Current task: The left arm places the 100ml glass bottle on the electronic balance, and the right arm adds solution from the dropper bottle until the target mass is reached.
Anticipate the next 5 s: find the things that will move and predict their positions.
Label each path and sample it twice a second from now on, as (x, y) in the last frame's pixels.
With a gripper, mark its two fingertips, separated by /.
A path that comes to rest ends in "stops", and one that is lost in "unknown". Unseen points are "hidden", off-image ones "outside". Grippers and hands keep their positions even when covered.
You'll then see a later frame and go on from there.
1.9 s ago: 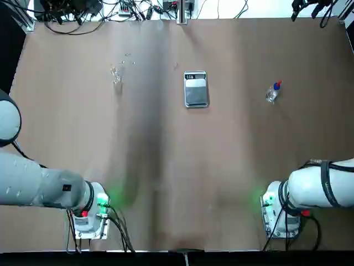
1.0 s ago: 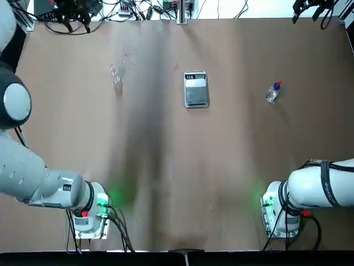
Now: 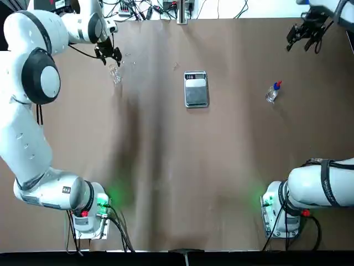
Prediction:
clear glass bottle: (116, 75) (116, 75) (116, 75) (116, 75) (127, 71) (138, 68) (151, 65) (173, 73) (188, 82) (193, 85) (195, 84)
left gripper: (105, 65)/(119, 66) (106, 68)/(120, 69) (109, 70)/(119, 71) (110, 70)/(118, 71) (121, 67)/(129, 68) (133, 64)/(141, 64) (146, 62)/(155, 62) (168, 70)/(177, 70) (183, 77)/(192, 76) (188, 79)/(197, 78) (191, 80)/(200, 78)
right gripper: (288, 51)/(305, 50) (283, 65)/(298, 65) (282, 71)/(294, 73) (278, 79)/(289, 80) (277, 81)/(286, 83) (276, 83)/(284, 84) (275, 84)/(282, 86) stops

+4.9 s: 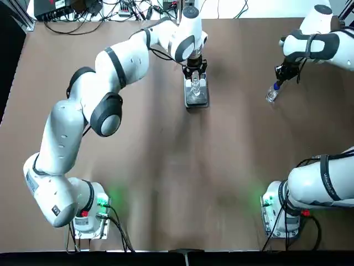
dropper with red bulb: (277, 88) (277, 88) (277, 88) (277, 87) (279, 83) (282, 79) (284, 74) (283, 70) (282, 66) (274, 60) (265, 55)
left gripper: (191, 80)/(200, 79) (188, 75)/(202, 73) (174, 51)/(190, 45) (138, 24)/(157, 18) (114, 19)/(133, 15) (98, 22)/(117, 20) (82, 25)/(101, 25) (81, 23)/(100, 23) (80, 21)/(99, 21) (79, 20)/(98, 19) (77, 18)/(97, 16)
right gripper: (277, 84)/(279, 85) (277, 84)/(279, 85) (278, 84)/(280, 85) (278, 83)/(280, 84) (280, 80)/(282, 81) (282, 75)/(285, 77) (285, 70)/(288, 72) (284, 66)/(288, 67) (282, 61)/(286, 62) (274, 55)/(278, 57) (266, 50)/(270, 51)

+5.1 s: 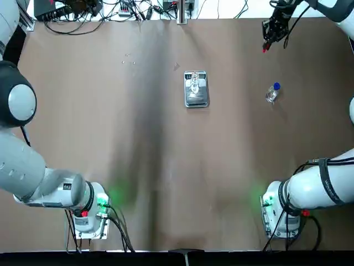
dropper with red bulb: (263, 53) (249, 50) (235, 48) (217, 52) (204, 57) (200, 62) (199, 64) (199, 66) (199, 67) (198, 66) (203, 63)
right gripper: (264, 48)/(268, 49) (250, 45)/(253, 47) (235, 43)/(239, 45) (217, 48)/(221, 50) (204, 54)/(207, 55) (200, 58)/(203, 60) (198, 60)/(201, 62) (198, 62)/(201, 63) (199, 63)/(201, 64) (198, 63)/(201, 64) (203, 59)/(205, 60)

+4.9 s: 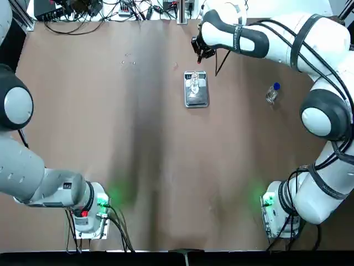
dropper with red bulb: (198, 64) (215, 58) (233, 51) (252, 50) (274, 59) (284, 67) (284, 71) (284, 71) (284, 72) (284, 74) (283, 75)
right gripper: (198, 61)/(200, 62) (216, 54)/(218, 55) (234, 47)/(236, 48) (253, 46)/(255, 46) (275, 54)/(277, 55) (285, 62)/(288, 63) (285, 67)/(287, 68) (285, 67)/(288, 68) (285, 67)/(288, 68) (285, 70)/(288, 71) (284, 71)/(286, 72)

